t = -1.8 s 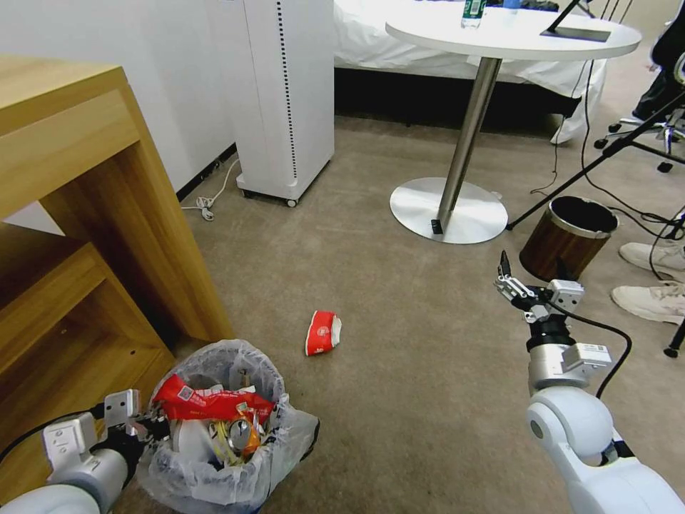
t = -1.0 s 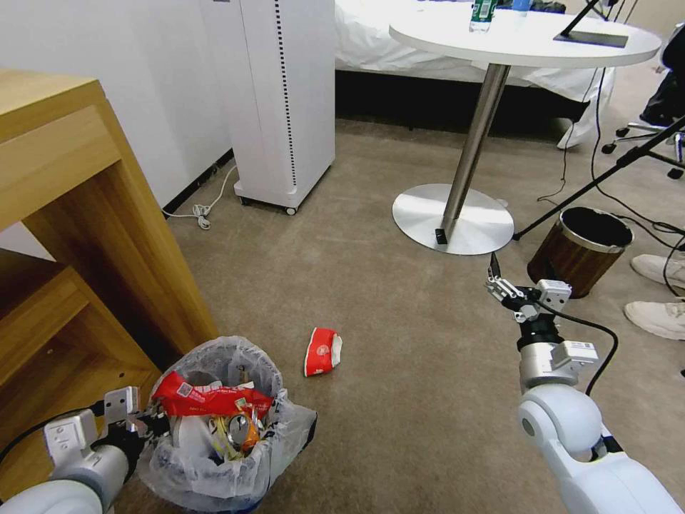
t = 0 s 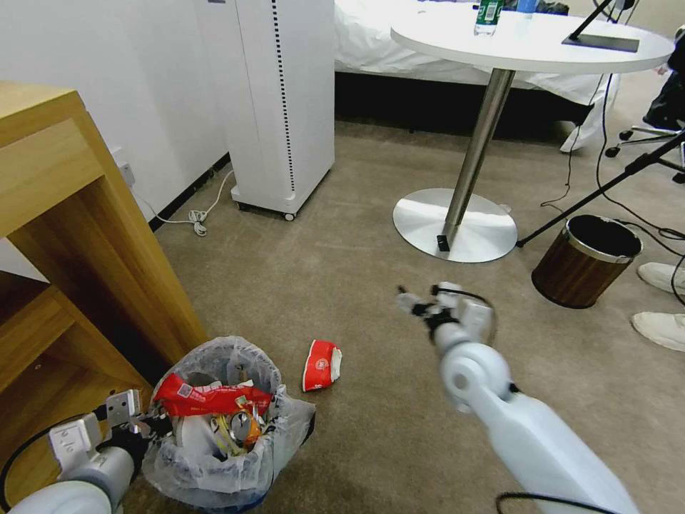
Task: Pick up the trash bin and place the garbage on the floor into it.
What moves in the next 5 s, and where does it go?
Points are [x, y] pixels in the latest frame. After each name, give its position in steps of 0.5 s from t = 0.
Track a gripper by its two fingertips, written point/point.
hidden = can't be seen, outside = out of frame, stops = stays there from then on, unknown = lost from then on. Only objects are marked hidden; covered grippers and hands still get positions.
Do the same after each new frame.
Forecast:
crushed red paper cup: [321, 365] [321, 365] [321, 365] [321, 365] [323, 365] [323, 329] [323, 293] [316, 272] [282, 310] [248, 349] [230, 374]
trash bin with white liner: [218, 425] [223, 421] [222, 415] [221, 412] [219, 409] [220, 408] [220, 406] [220, 404] [220, 402] stops
robot's left gripper: [169, 402]/[170, 402] [174, 399]/[174, 398] [171, 397]/[171, 397] [171, 393]/[172, 393] [170, 392]/[171, 391] [169, 389]/[170, 389] [168, 387]/[169, 387] [170, 385]/[171, 385] [171, 382]/[171, 381] stops
robot's right gripper: [435, 297]/[398, 286] [379, 340]/[344, 331] [365, 353]/[331, 347] [352, 361]/[320, 358] [342, 367]/[319, 367] [341, 369]/[337, 369] [380, 317]/[379, 317] [300, 277]/[300, 277] [233, 353]/[233, 353] [244, 375]/[244, 375] [250, 358]/[235, 372]

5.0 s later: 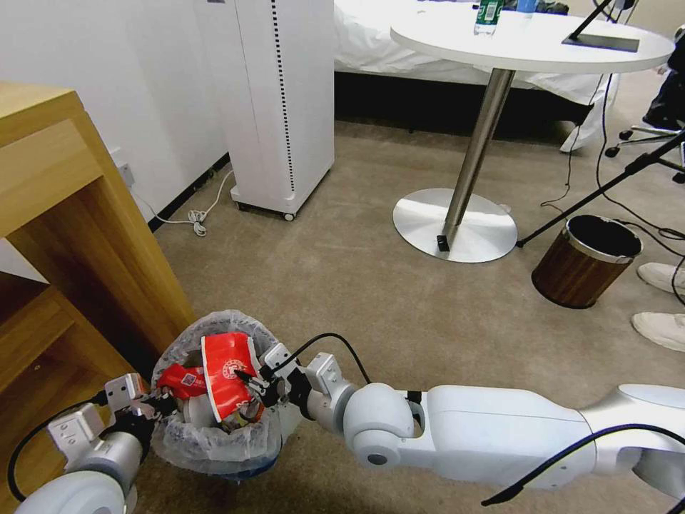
crushed red paper cup: [230, 374] [230, 375] [240, 376] [237, 383] [235, 391] [232, 398] [230, 400] stops
trash bin with white liner: [221, 396] [221, 397] [223, 399] [221, 409] [219, 418] [217, 427] [213, 428] [208, 429] stops
robot's left gripper: [172, 380]/[172, 380] [171, 381]/[171, 381] [172, 382]/[173, 382] [162, 395]/[163, 395] [168, 415]/[169, 415] [169, 421]/[170, 421] [154, 423]/[167, 417] [128, 425]/[170, 408] [97, 389]/[158, 372] [96, 366]/[159, 353] [104, 358]/[167, 349]
robot's right gripper: [250, 358]/[235, 372] [250, 345]/[213, 384] [261, 325]/[219, 366] [363, 182]/[314, 195] [439, 160]/[391, 162] [438, 178]/[391, 178] [435, 180]/[388, 181] [430, 188]/[384, 189] [482, 191]/[433, 189] [588, 237]/[525, 229] [600, 287]/[535, 275]

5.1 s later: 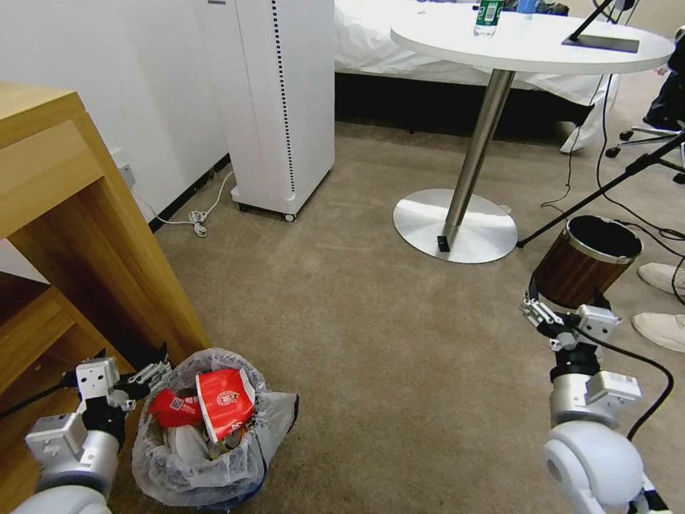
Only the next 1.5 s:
robot's left gripper: [105, 354]/[167, 345] [116, 337]/[172, 332] stops
robot's right gripper: [598, 293]/[534, 280] [586, 301]/[526, 286] [571, 300]/[513, 287] [571, 300]/[513, 287]

